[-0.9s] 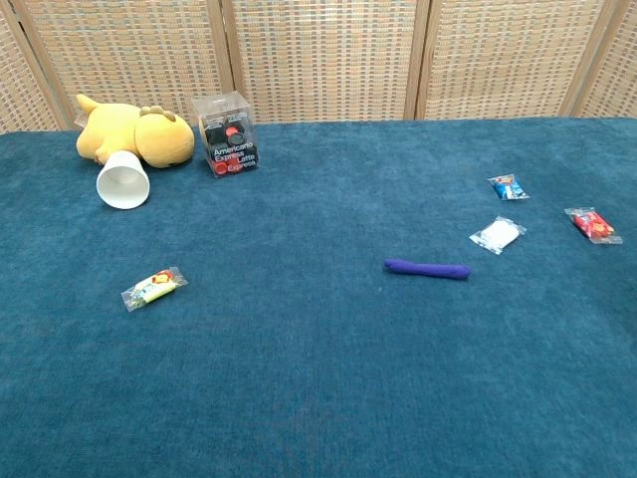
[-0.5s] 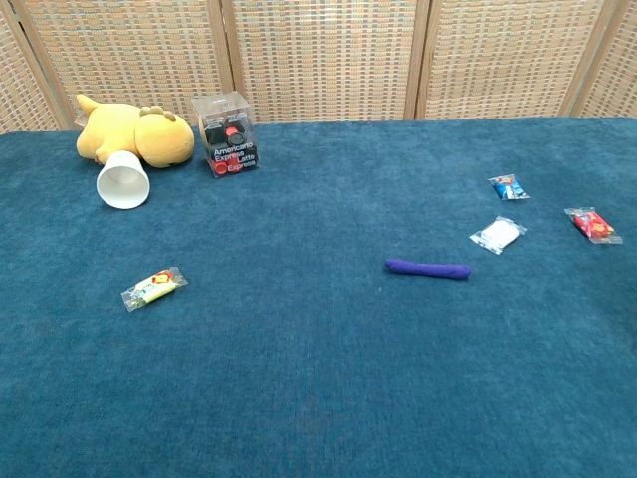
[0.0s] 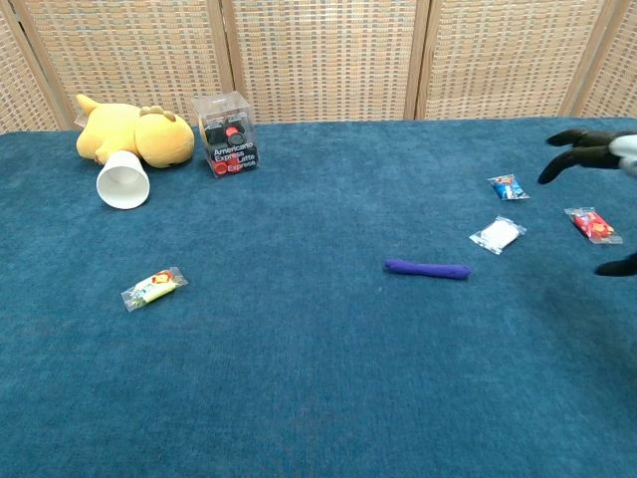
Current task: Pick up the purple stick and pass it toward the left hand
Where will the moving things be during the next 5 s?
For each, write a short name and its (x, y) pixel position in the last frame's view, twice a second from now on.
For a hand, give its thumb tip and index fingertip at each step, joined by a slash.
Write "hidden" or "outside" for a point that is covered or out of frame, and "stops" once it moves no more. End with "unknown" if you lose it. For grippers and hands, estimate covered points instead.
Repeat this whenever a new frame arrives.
purple clay stick: (428, 270) (428, 270) (428, 270) (427, 270) (428, 270) (430, 268) (385, 234) (313, 183) (278, 182) (276, 192) (280, 192)
left robot hand: outside outside outside outside outside outside outside (14, 168)/(82, 20) (156, 164)/(204, 93) (235, 205)/(268, 152) (257, 206)/(277, 168)
right robot hand: (597, 271)/(540, 181) (478, 276)/(460, 240) (450, 279)/(440, 254) (439, 280)/(432, 264) (436, 280)/(430, 265) (438, 272)/(432, 262) (395, 238)/(389, 229) (325, 189)/(320, 181) (290, 189)/(287, 181) (289, 199)/(285, 190) (293, 199)/(289, 190)

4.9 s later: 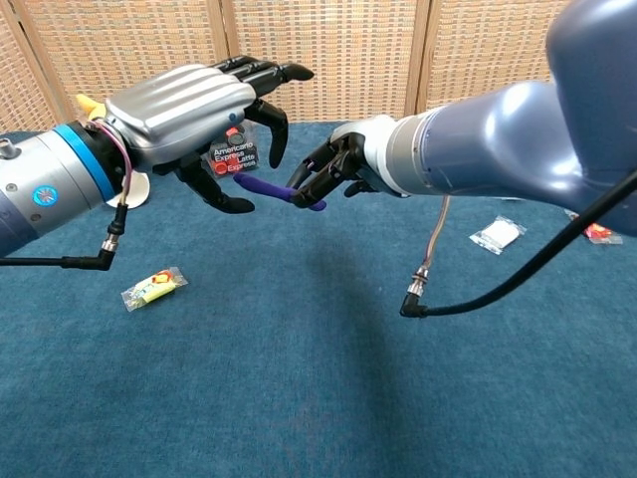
purple clay stick: (279, 192) (284, 191) (287, 192) (291, 189) (296, 191) (302, 192) (305, 192) (307, 194) (309, 196) (313, 194) (319, 184)
left robot hand: (253, 207)/(274, 166) (273, 203)/(288, 176) (278, 201)/(290, 180) (280, 194)/(288, 180) (284, 193)/(290, 183) (290, 194)/(295, 183) (291, 196)/(297, 182) (291, 197)/(299, 182) (294, 193)/(295, 182) (294, 185)/(296, 174) (291, 157)/(293, 145)
right robot hand: (293, 199)/(289, 190) (297, 197)/(293, 188) (301, 199)/(296, 190) (305, 199)/(300, 190) (309, 200)/(305, 191) (312, 199)/(307, 190) (313, 198)/(309, 190) (316, 199)/(312, 191) (317, 201)/(314, 193) (322, 203)/(319, 194) (333, 205)/(331, 196)

